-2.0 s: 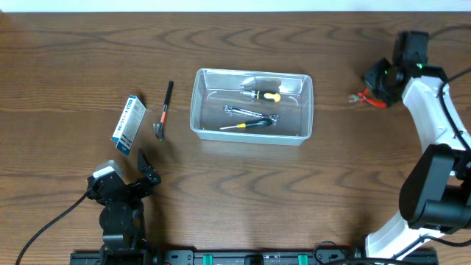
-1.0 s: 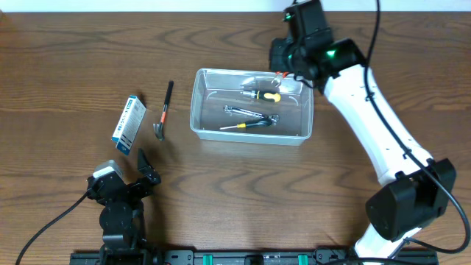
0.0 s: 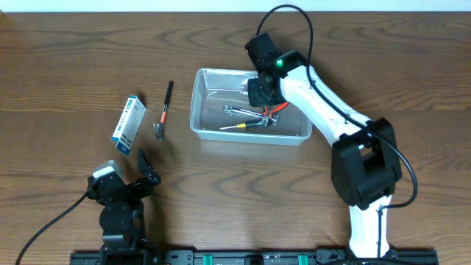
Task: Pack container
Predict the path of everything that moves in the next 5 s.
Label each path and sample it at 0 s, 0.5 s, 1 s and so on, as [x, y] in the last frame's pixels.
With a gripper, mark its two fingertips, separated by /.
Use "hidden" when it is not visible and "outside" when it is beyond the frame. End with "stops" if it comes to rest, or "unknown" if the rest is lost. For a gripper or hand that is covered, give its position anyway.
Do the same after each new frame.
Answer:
red-handled pliers: [274, 113] [275, 118] [277, 122] stops
thin black and yellow screwdriver: [247, 125] [242, 125] [235, 125] stops
robot's left gripper: [105, 164]/[141, 150] [105, 164]/[141, 150] [105, 164]/[141, 150] [105, 164]/[141, 150] [105, 164]/[141, 150] [105, 162]/[142, 149] [104, 139]/[146, 131] [106, 86]/[148, 82] [126, 95]/[150, 93] [151, 113]/[165, 113] [156, 112]/[165, 112]
robot's right gripper: [262, 99]/[263, 99] [258, 104]/[269, 103] [257, 96]/[269, 95] [322, 39]/[362, 44] [374, 42]/[415, 51] stops

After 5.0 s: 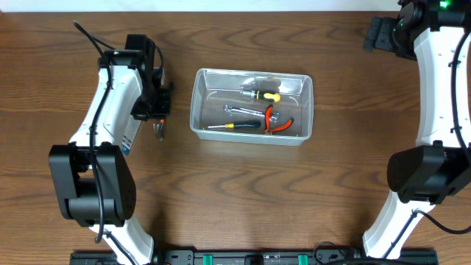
small black-handled hammer: [164, 111] [164, 111] [164, 111] [164, 111] [165, 111] [172, 96] [186, 63] [231, 67] [258, 91] [258, 110] [255, 120]
robot's left gripper: [156, 112]/[165, 112] [158, 125]/[170, 126] [160, 128]/[173, 128] [163, 132]/[171, 132] [166, 131]/[169, 132] [158, 115]/[160, 115] [162, 80]/[165, 80] [218, 87]/[220, 89] [236, 104]/[237, 106] [237, 120]/[238, 122] [234, 118]/[239, 128]

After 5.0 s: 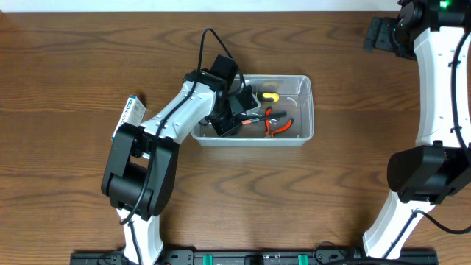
blue and white box: [129, 124] [129, 124] [129, 124] [129, 124] [129, 124] [129, 124] [129, 124] [129, 124] [129, 124] [125, 112] hidden
robot's left gripper: [234, 118]/[239, 128] [232, 94]/[243, 113] [177, 53]/[209, 78] [81, 78]/[123, 88] [97, 112]/[133, 118] [112, 117]/[145, 122] [116, 117]/[148, 124] [125, 118]/[141, 122] [132, 120]/[135, 120] [125, 96]/[127, 96] [163, 62]/[166, 63]

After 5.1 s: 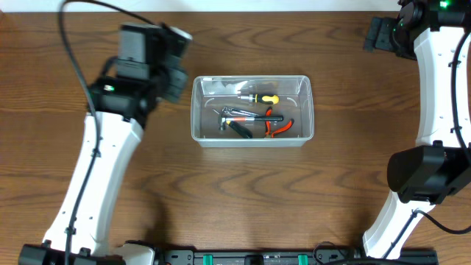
small black-handled hammer: [252, 120] [252, 120] [252, 120] hidden hidden hidden hidden hidden hidden hidden [241, 111]
robot's left gripper: [175, 63]/[178, 65] [239, 92]/[241, 94] [255, 119]/[256, 121] [261, 122]/[262, 125] [259, 116]/[266, 129] [246, 101]/[259, 123] [236, 107]/[246, 122] [236, 112]/[246, 127] [243, 113]/[253, 128] [243, 92]/[255, 107] [232, 93]/[245, 106]

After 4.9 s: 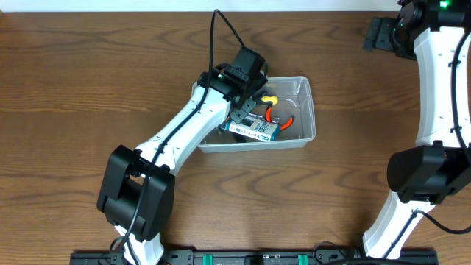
blue and white box: [252, 127] [252, 127] [254, 126] [259, 124] stops
robot's left gripper: [232, 91]/[245, 105] [229, 106]/[242, 120] [235, 107]/[248, 120] [234, 119]/[247, 131] [185, 41]/[221, 50] [89, 52]/[130, 39] stops
robot's right gripper: [374, 42]/[414, 52] [374, 42]/[414, 52] [374, 42]/[414, 52] [374, 42]/[414, 52] [374, 42]/[414, 52] [374, 42]/[414, 52] [374, 42]/[414, 52] [363, 35]/[406, 43] [374, 31]/[437, 32] [372, 90]/[416, 98] [353, 136]/[392, 138]

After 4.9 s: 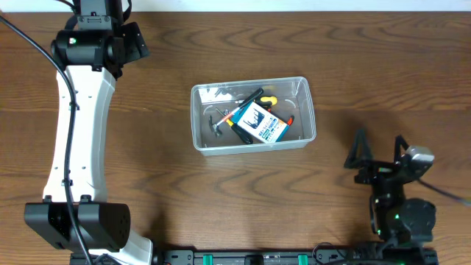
robot's left gripper: [90, 53]/[131, 39] [90, 53]/[131, 39] [90, 53]/[131, 39] [90, 53]/[131, 39] [90, 53]/[131, 39] [89, 52]/[130, 39] outside/[46, 60] [13, 199]/[68, 173] [82, 172]/[119, 152] [98, 161]/[131, 144] [103, 163]/[135, 146]
robot's right gripper: [358, 131]/[396, 136] [343, 144]/[381, 144] [340, 148]/[380, 146] stops

